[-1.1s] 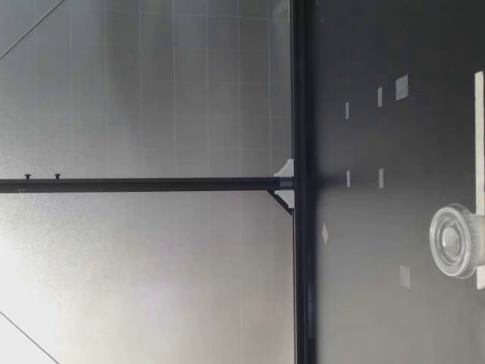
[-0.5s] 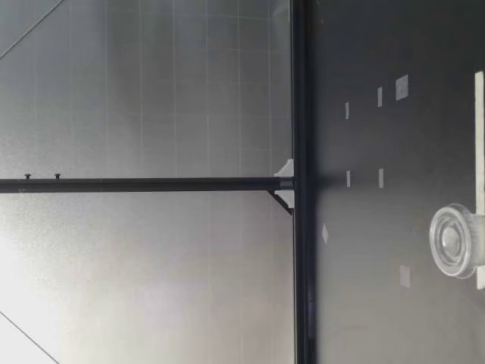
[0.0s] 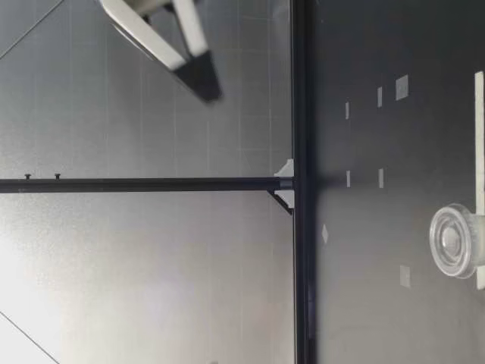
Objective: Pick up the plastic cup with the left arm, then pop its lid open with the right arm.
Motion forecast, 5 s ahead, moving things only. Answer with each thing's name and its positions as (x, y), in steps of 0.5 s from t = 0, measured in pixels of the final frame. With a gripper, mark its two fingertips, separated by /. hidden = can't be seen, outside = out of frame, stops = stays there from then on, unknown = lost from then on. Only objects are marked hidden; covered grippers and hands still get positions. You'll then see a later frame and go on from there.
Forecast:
clear plastic cup: (462, 240) (462, 240) (462, 240) (462, 240) (462, 241) (461, 243) (463, 239) (443, 235) (423, 231) (259, 255) (138, 292)
clear plastic lid: (451, 240) (451, 240) (451, 240) (451, 240) (450, 239) (452, 232) (460, 221) (439, 218) (418, 214) (246, 244) (116, 288)
left gripper: outside (355, 348)/(336, 331) (455, 312)/(422, 300) (478, 295)/(445, 286) (483, 274)/(453, 271) (483, 261)/(454, 263) (482, 251)/(456, 245) (467, 246)/(443, 241) (452, 241)/(429, 237) (286, 256)/(276, 256) (158, 281)/(166, 282)
right gripper: (214, 101)/(211, 99) (328, 181)/(322, 180) (402, 214)/(395, 212) (424, 231)/(417, 229) (439, 227)/(432, 225) (465, 211)/(457, 210) (466, 204)/(458, 203) (430, 190)/(423, 189) (394, 176)/(388, 175) (256, 155)/(275, 158) (112, 191)/(182, 202)

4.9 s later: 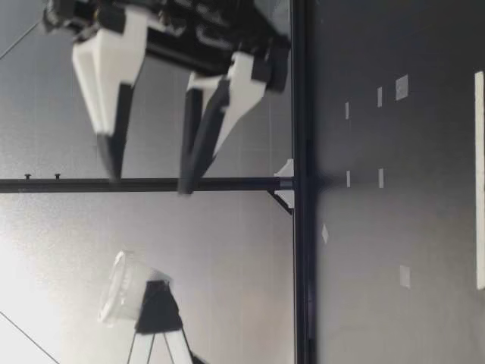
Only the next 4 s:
clear plastic cup: (138, 292) (140, 290) (142, 287) (145, 287) (146, 283) stops
left gripper: (158, 281)/(165, 282) (161, 278)/(168, 280) (167, 275)/(174, 275) (163, 275)/(177, 272) (164, 271)/(178, 268) stops
right gripper: (115, 182)/(185, 193) (101, 225)/(172, 238) (0, 199)/(35, 240) (3, 177)/(55, 207) (88, 133)/(99, 156) (98, 136)/(108, 158) (105, 137)/(113, 159) (108, 138)/(116, 159) (113, 136)/(119, 157)

